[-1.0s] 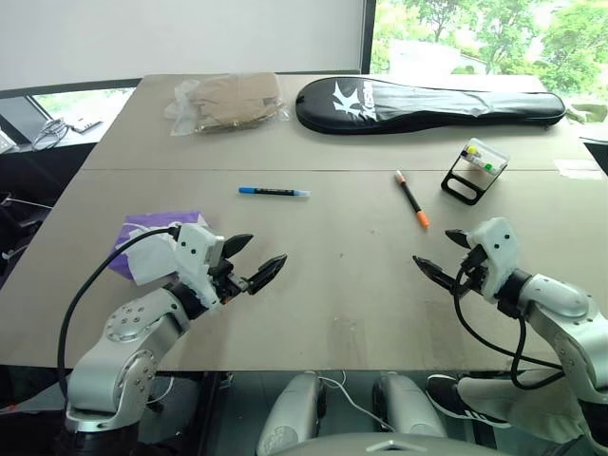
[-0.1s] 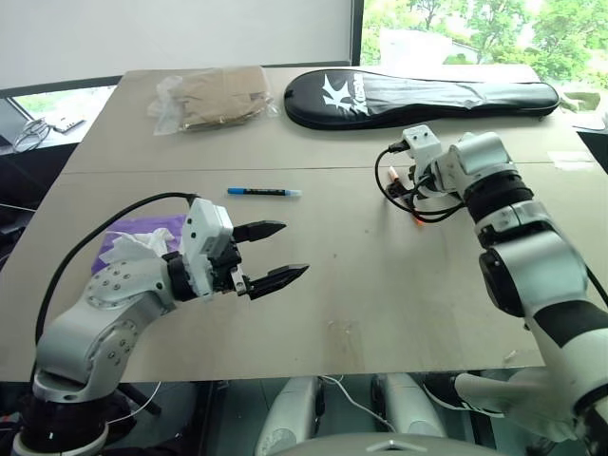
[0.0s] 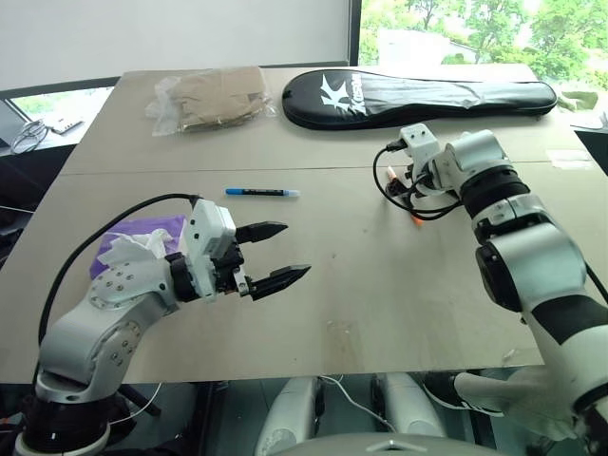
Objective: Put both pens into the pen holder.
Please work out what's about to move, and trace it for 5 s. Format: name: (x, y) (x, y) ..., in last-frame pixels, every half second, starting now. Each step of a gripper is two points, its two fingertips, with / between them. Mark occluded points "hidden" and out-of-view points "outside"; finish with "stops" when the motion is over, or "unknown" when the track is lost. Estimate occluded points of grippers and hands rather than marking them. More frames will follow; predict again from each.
orange and black pen: (406, 197) (402, 193) (428, 96) (461, 101) (473, 118) (474, 155) (476, 166) stops
blue and black pen: (264, 192) (264, 192) (264, 192) (264, 192) (264, 192) (264, 192) (270, 190) (272, 190) (273, 189) (270, 197) (277, 227)
left gripper: (289, 226)/(312, 266) (291, 235)/(317, 273) (293, 222)/(321, 257) (309, 210)/(336, 248) (312, 207)/(338, 245) (279, 188)/(309, 219) (262, 177)/(281, 208) (267, 184)/(278, 209) (276, 187)/(282, 200) (284, 197)/(286, 201) (288, 219)/(292, 224)
right gripper: (409, 186)/(389, 193) (400, 183)/(392, 188) (427, 84)/(424, 87) (461, 90)/(455, 95) (473, 103)/(466, 110) (496, 105)/(456, 130) (438, 193)/(410, 232) (418, 213)/(392, 253) (414, 216)/(385, 253) (419, 222)/(386, 256) (412, 215)/(378, 248)

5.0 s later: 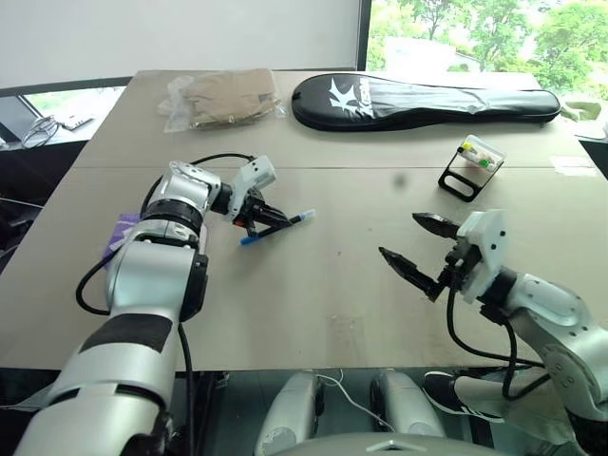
blue and black pen: (277, 227) (371, 211) (376, 227) (376, 244) (363, 220) (357, 220) (392, 219) (476, 149) (495, 127) (474, 162) (471, 164)
left gripper: (288, 219)/(292, 224) (378, 202)/(379, 209) (366, 191)/(375, 206) (344, 176)/(365, 199) (355, 212)/(371, 232) (362, 216)/(365, 221) (398, 211)/(399, 219) (382, 183)/(396, 202) (376, 168)/(396, 191) (371, 168)/(391, 190) (328, 193)/(348, 210)
right gripper: (412, 215)/(378, 248) (371, 180)/(343, 181) (427, 138)/(412, 136) (495, 92)/(488, 92) (446, 211)/(421, 226) (436, 222)/(409, 234) (399, 195)/(390, 193) (488, 123)/(479, 122) (505, 100)/(496, 99) (494, 119)/(468, 127) (474, 180)/(434, 209)

